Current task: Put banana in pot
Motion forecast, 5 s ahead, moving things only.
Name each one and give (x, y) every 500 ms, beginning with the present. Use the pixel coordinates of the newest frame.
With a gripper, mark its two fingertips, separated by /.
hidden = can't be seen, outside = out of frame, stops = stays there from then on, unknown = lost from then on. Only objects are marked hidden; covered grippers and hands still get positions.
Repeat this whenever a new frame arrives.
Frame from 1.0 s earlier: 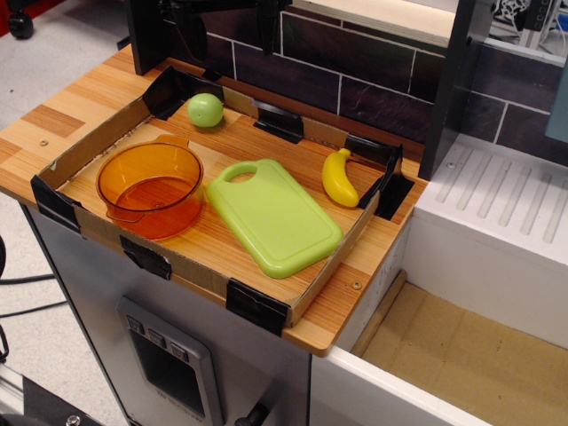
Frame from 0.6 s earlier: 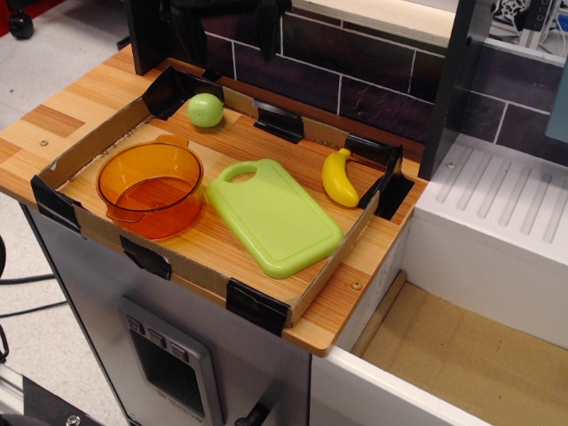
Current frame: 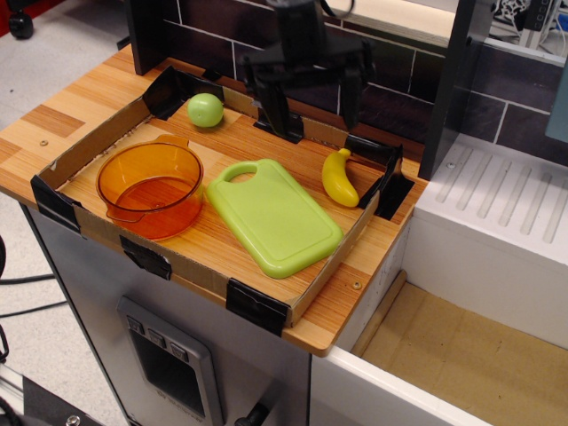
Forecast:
yellow toy banana: (338, 180) (338, 180) (338, 180) (340, 179) (350, 175) (297, 123) (186, 115) (161, 132) (161, 180) (155, 200) (155, 200)
black robot gripper: (281, 133)/(349, 126) (293, 158)/(358, 155) (300, 181)/(365, 179) (316, 188)/(368, 188) (328, 182)/(366, 180) (275, 133)/(313, 125) (165, 127)/(203, 119) (141, 142)/(179, 137) (123, 159)/(170, 158) (136, 150)/(210, 151) (160, 99)/(237, 97)

